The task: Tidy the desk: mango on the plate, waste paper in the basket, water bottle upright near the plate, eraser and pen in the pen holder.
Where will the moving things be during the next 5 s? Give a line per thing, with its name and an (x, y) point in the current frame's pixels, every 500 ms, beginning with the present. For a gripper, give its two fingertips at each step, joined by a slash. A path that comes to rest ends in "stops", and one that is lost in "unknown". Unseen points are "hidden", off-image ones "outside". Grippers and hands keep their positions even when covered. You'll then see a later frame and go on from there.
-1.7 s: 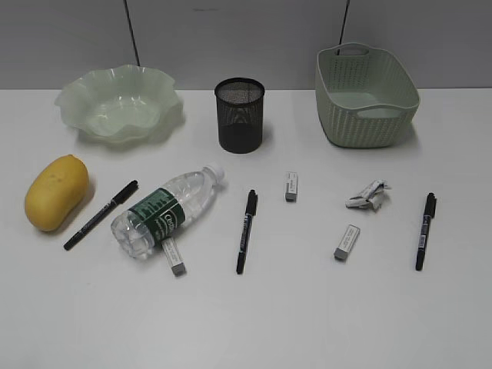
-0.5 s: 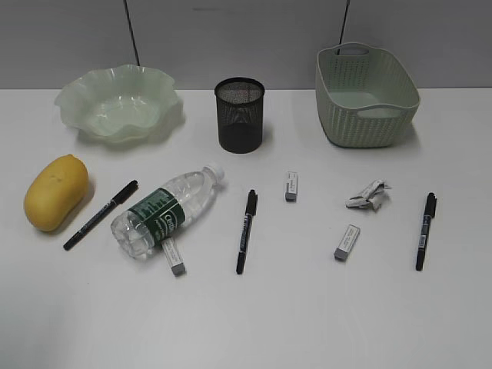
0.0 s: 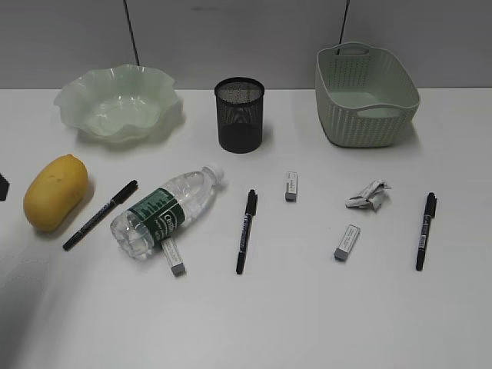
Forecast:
yellow mango: (56, 192) (56, 192) (55, 192) (48, 182) (49, 117) (69, 52) (84, 69) (100, 87) (108, 97) stops
robot's left gripper: outside (2, 193)/(51, 196) (27, 204)/(72, 208) (31, 208)/(69, 211) (24, 118)/(63, 120) (80, 77)/(112, 74) (96, 99)/(129, 94) (93, 88)/(128, 84) (50, 101)/(88, 99) outside/(39, 97) outside

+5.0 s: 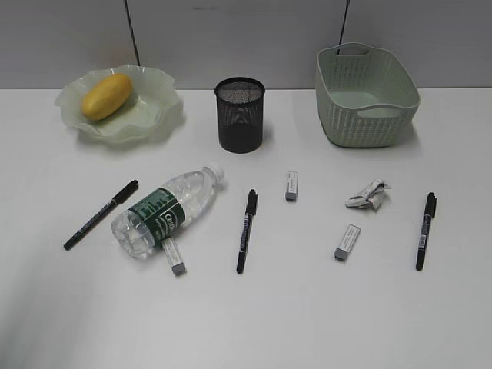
crumpled white paper: (369, 195) (369, 195) (369, 195) (369, 195) (369, 195) (369, 195) (369, 198) (368, 201) (379, 151) (380, 53) (378, 73)
robot's right gripper: outside outside outside outside (476, 160)/outside (366, 166)/(403, 178) (349, 182)/(384, 194) (359, 195)/(372, 199) (370, 154)/(381, 155) (375, 26)/(386, 27) (356, 74)/(377, 73)

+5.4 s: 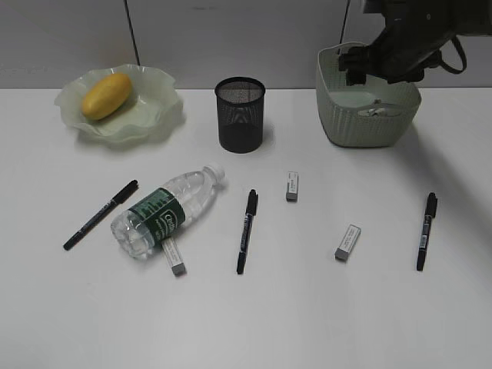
clear water bottle with green label: (167, 211) (167, 211) (167, 211) (167, 211) (167, 211) (167, 211) (167, 211) (167, 211) (167, 211) (165, 211) (167, 195)
robot's left gripper: outside outside outside outside outside outside outside outside (92, 118)/(129, 135) (155, 144)/(184, 164) (163, 177)/(192, 199)
robot's right gripper: (351, 79)/(388, 78) (401, 80)/(443, 73) (453, 66)/outside outside outside outside stops

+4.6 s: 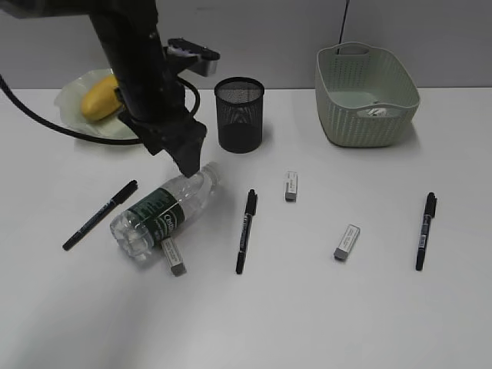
clear water bottle with green label: (165, 211) (167, 191) (170, 171) (173, 151) (86, 99) (23, 76) (18, 101) (35, 115) (48, 122) (50, 125) (51, 125)
robot's left gripper: (158, 150)/(188, 170) (163, 181)/(192, 203) (163, 197)/(186, 214) (174, 144)/(199, 160) (87, 82)/(120, 90) (10, 60)/(50, 63) outside/(26, 67) (21, 113)/(57, 110) (34, 117)/(69, 114) (31, 119)/(74, 116) (17, 145)/(64, 144)

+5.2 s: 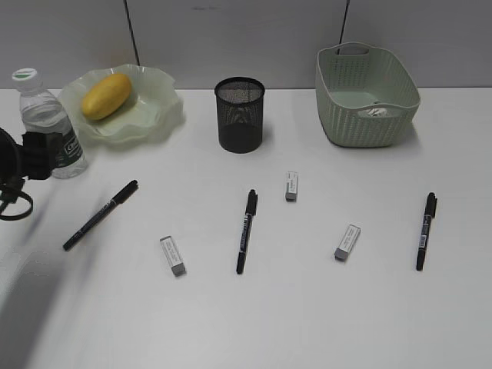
black marker pen: (426, 231) (426, 231) (426, 231) (426, 231) (426, 231) (426, 231) (426, 231) (426, 231) (426, 231) (414, 213) (370, 150)
robot's left gripper: (9, 142)/(57, 143) outside outside outside stops
robot's right gripper: outside outside outside outside outside outside (425, 173)/(469, 179) (426, 201)/(461, 208) (419, 203)/(446, 209) (425, 207)/(445, 212) (425, 203)/(435, 205)

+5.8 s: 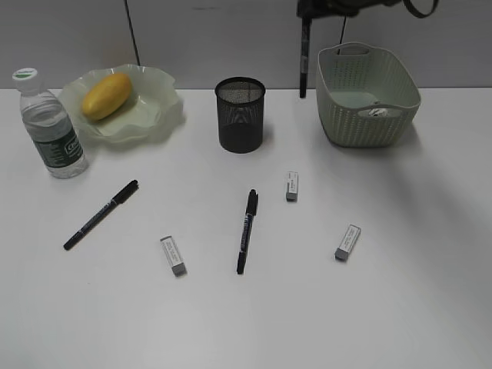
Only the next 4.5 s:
black marker pen: (304, 54) (273, 70) (242, 87) (233, 102) stops
robot's right gripper: (302, 11)/(311, 13) outside (237, 43)/(254, 42) (245, 55)/(275, 50) (317, 106)/(351, 96) (420, 153)/(463, 141) outside outside outside outside

